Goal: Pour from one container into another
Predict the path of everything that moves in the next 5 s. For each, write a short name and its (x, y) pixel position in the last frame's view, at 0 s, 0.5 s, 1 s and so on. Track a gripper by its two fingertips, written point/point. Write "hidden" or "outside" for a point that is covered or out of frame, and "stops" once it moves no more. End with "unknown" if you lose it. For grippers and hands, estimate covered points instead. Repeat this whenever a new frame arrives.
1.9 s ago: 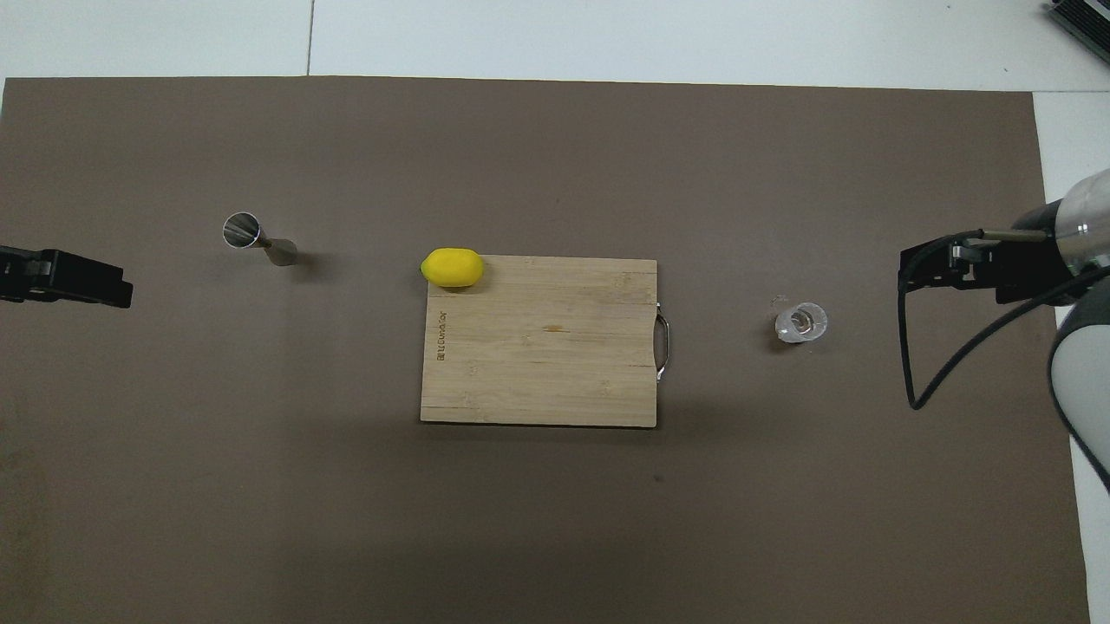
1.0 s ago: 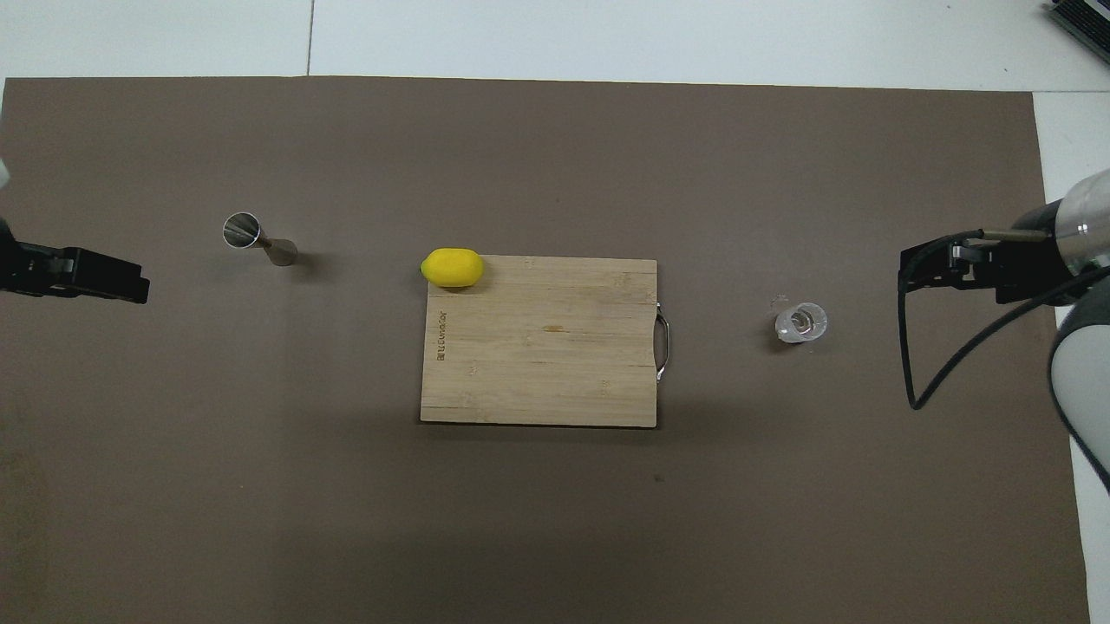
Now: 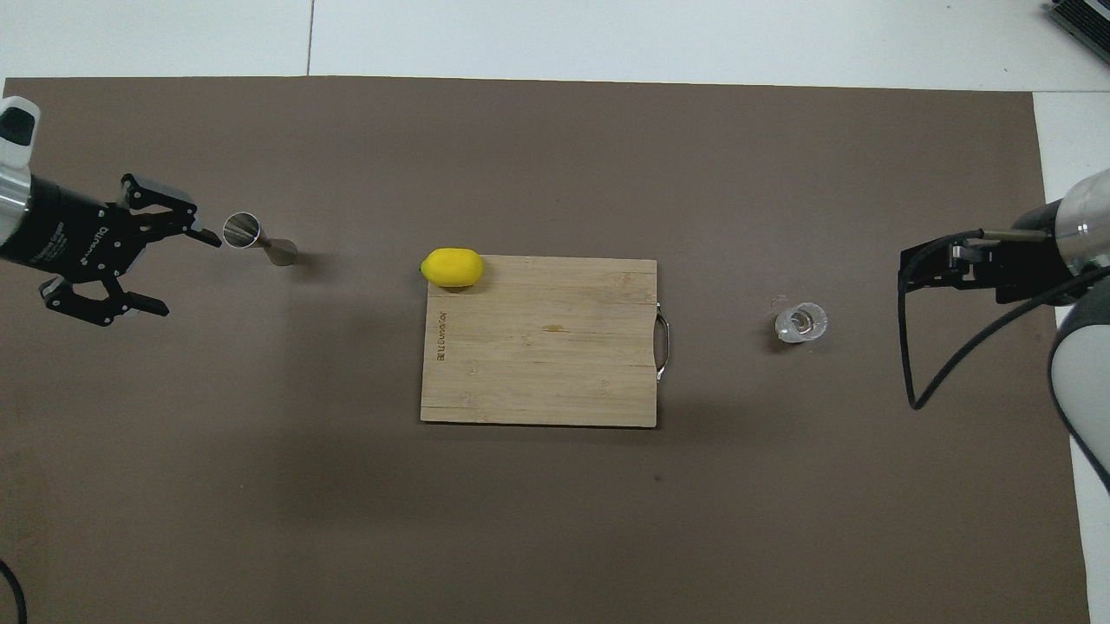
steel jigger: (258, 239) (258, 239) (258, 239) (258, 239) (259, 239) (260, 239) (270, 236) (345, 223) (430, 223) (523, 255) (561, 286)
robot's left gripper: (212, 241)/(164, 305) (185, 188)/(199, 263) (196, 217)/(231, 268) (222, 216)/(260, 260) (231, 216)/(267, 254) (239, 219)/(264, 244) (241, 217)/(262, 238) (328, 196)/(344, 225) (408, 192)/(422, 226) (518, 234)/(529, 273) (566, 267)/(579, 303)
robot's right gripper: (998, 291)/(906, 281) (998, 291)/(906, 281) (998, 291)/(906, 281) (998, 291)/(906, 281) (998, 291)/(906, 281) (998, 291)/(906, 281) (999, 291)/(907, 281) (997, 302)/(908, 277) (939, 324)/(880, 265) (886, 329)/(856, 265) (846, 323)/(833, 261)

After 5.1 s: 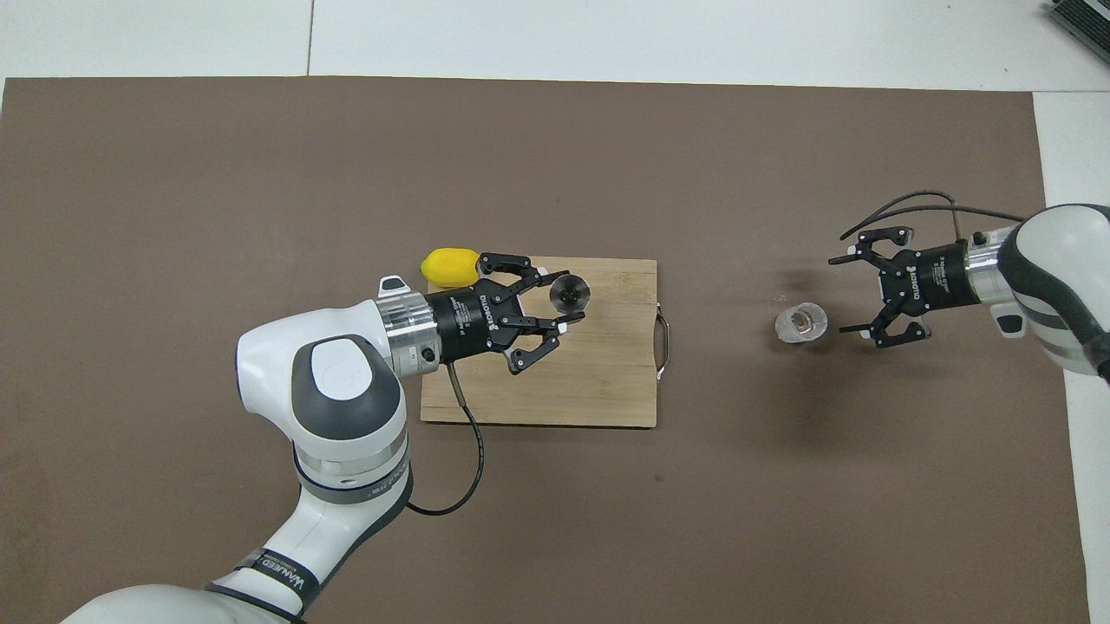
steel jigger: (569, 293) (583, 318) stops
small clear glass: (801, 324) (801, 324) (801, 324) (801, 324) (800, 318) (796, 303) (747, 293) (674, 295) (630, 300) (619, 297) (605, 306)
robot's left gripper: (567, 274)/(580, 309) (581, 300)/(594, 334) (578, 308)/(591, 340) (574, 306)/(591, 344) (578, 304)/(603, 366) (545, 245)/(578, 311) (388, 151)/(445, 215) (240, 90)/(305, 163) (229, 96)/(257, 185) (216, 159)/(189, 235) (161, 223)/(92, 269)
robot's right gripper: (841, 326)/(831, 264) (830, 337)/(827, 278) (798, 346)/(794, 288) (796, 345)/(793, 293) (788, 340)/(786, 304) (791, 321)/(792, 288) (734, 311)/(731, 276) (672, 315)/(663, 280) (635, 317)/(625, 282) (630, 313)/(619, 278) (625, 316)/(611, 283)

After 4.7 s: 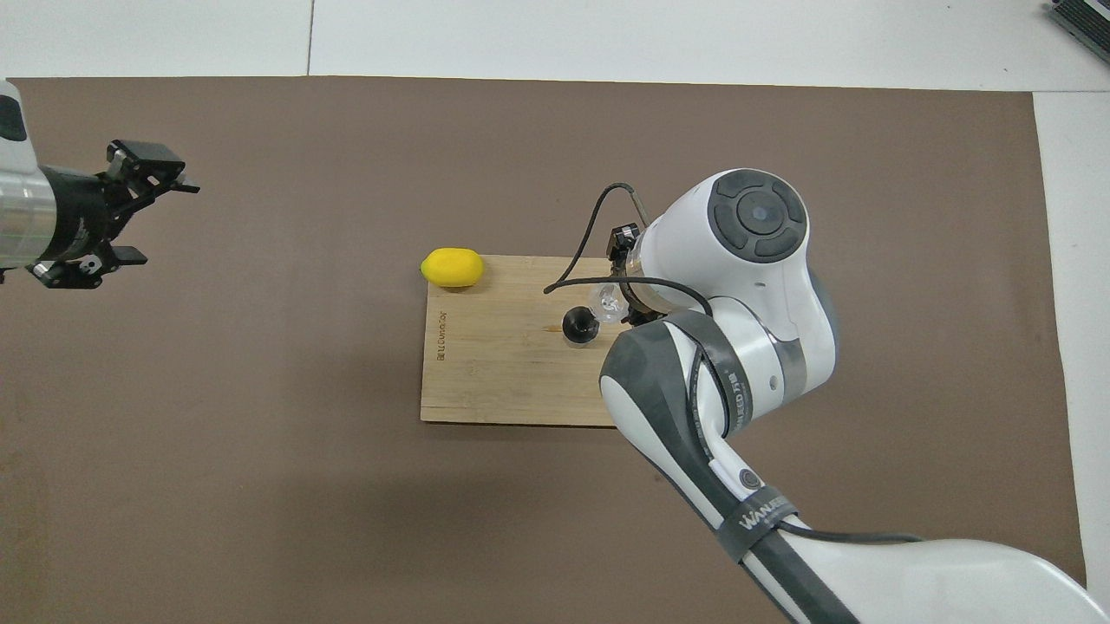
small clear glass: (609, 303) (601, 308) hidden hidden hidden (597, 309) (619, 292) (715, 282) (794, 305) (834, 326) (840, 328)
robot's left gripper: (185, 186)/(137, 252) (166, 248)/(87, 277) (149, 276)/(54, 283) (140, 293)/(42, 295) (137, 293)/(39, 295) stops
robot's right gripper: (627, 315)/(615, 280) (625, 316)/(609, 283) (637, 314)/(618, 283) (632, 316)/(612, 285) (630, 312)/(610, 280) (619, 316)/(603, 282) (629, 312)/(620, 276) (708, 299)/(705, 264) (810, 326)/(808, 292) (818, 345)/(814, 313) (824, 344)/(822, 312)

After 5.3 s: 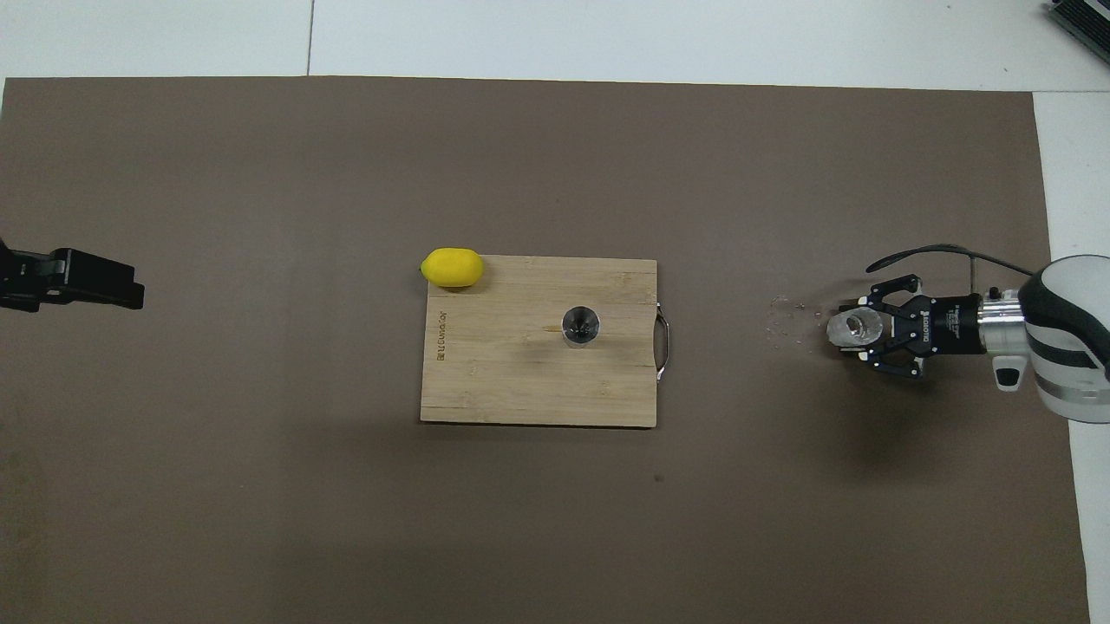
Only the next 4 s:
robot's right gripper: (840, 346)/(840, 311) (881, 344)/(879, 280) (868, 353)/(833, 296) (904, 316)/(834, 290) (963, 272)/(876, 261) (994, 282)/(902, 273) (993, 285)/(901, 277) (990, 292)/(898, 288) (990, 292)/(898, 288)

